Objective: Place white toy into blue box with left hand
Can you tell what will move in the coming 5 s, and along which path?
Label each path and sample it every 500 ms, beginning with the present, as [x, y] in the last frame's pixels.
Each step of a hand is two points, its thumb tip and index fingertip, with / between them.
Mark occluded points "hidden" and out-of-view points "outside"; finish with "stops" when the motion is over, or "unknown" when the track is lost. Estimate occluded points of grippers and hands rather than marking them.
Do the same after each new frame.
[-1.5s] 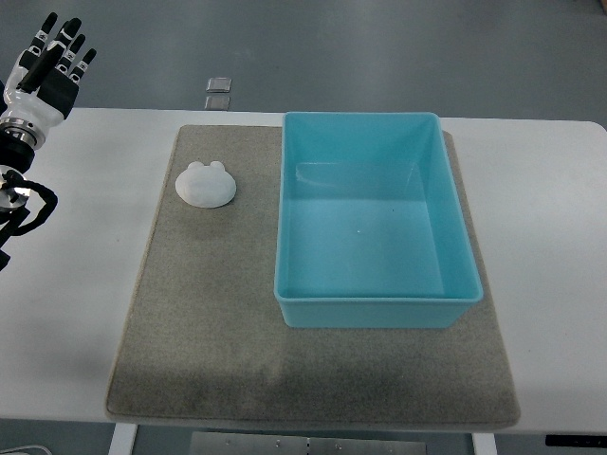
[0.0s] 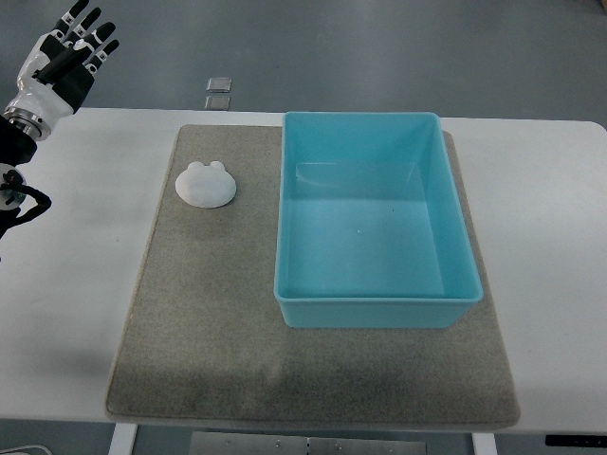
black and white robot hand: [112, 26]/[85, 1] [143, 58]/[120, 5] [156, 64]/[134, 9] [201, 136]/[206, 61] [195, 159]/[220, 86] [184, 180]/[223, 111] [166, 200]/[211, 137] [166, 208]/[211, 148] [180, 227]/[225, 168] [186, 220]/[224, 172] [194, 193]/[208, 161]

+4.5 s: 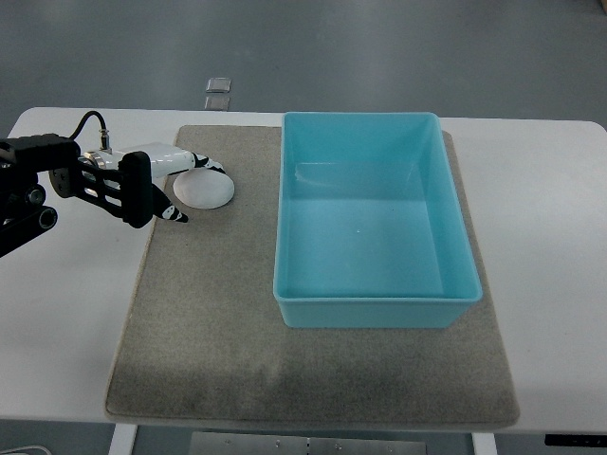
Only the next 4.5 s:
white bunny toy: [204, 187] [201, 176] [233, 136] [344, 167] [369, 218] [365, 236] [364, 243] [363, 249] [362, 256] [362, 257]
black and white robot hand: [186, 220]/[224, 173] [194, 193]/[208, 160] [226, 152]/[238, 117] [331, 183]/[353, 144] [355, 231]/[383, 197] [342, 253]/[389, 220] [305, 189]/[332, 164] [261, 105]/[259, 90] [218, 21]/[185, 15] [162, 11]/[126, 0]

